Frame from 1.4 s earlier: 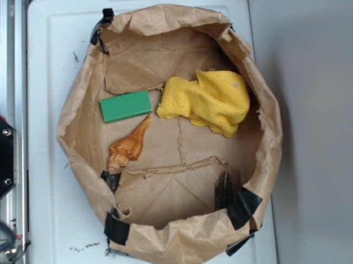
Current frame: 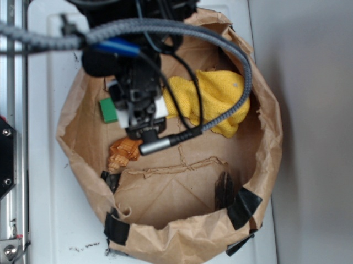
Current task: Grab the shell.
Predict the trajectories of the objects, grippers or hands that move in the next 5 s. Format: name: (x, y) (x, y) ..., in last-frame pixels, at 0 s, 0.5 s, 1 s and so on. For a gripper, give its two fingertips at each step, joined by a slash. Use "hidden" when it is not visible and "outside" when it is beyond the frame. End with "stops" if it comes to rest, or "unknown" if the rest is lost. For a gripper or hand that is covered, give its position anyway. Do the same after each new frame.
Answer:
black robot gripper: (134, 77)/(142, 112) (135, 93)/(147, 130) (136, 108)/(152, 148) (132, 116)/(155, 155) (129, 113)/(158, 147) (130, 127)/(161, 164) (121, 126)/(151, 165) (120, 124)/(147, 164) (129, 125)/(153, 163) (129, 127)/(149, 160) (113, 127)/(133, 158)

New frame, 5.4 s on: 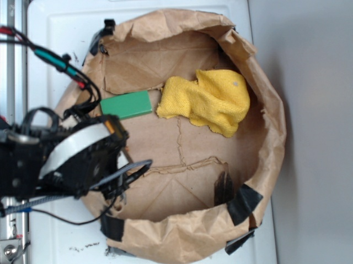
black robot gripper: (99, 127)/(119, 157) (103, 123)/(117, 162) (106, 120)/(115, 167) (113, 120)/(114, 170) (123, 121)/(112, 170) (132, 123)/(111, 171) (137, 127)/(114, 173) (142, 131)/(117, 175) (146, 133)/(119, 176) (141, 131)/(116, 175) (134, 126)/(111, 172)

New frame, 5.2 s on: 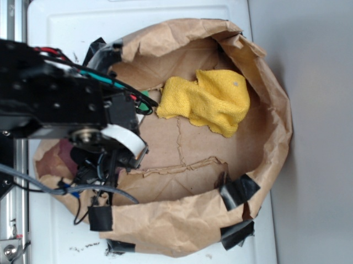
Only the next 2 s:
black robot gripper: (132, 125)/(110, 170) (136, 127)/(116, 168) (133, 131)/(115, 167) (136, 139)/(118, 169) (146, 143)/(126, 177)

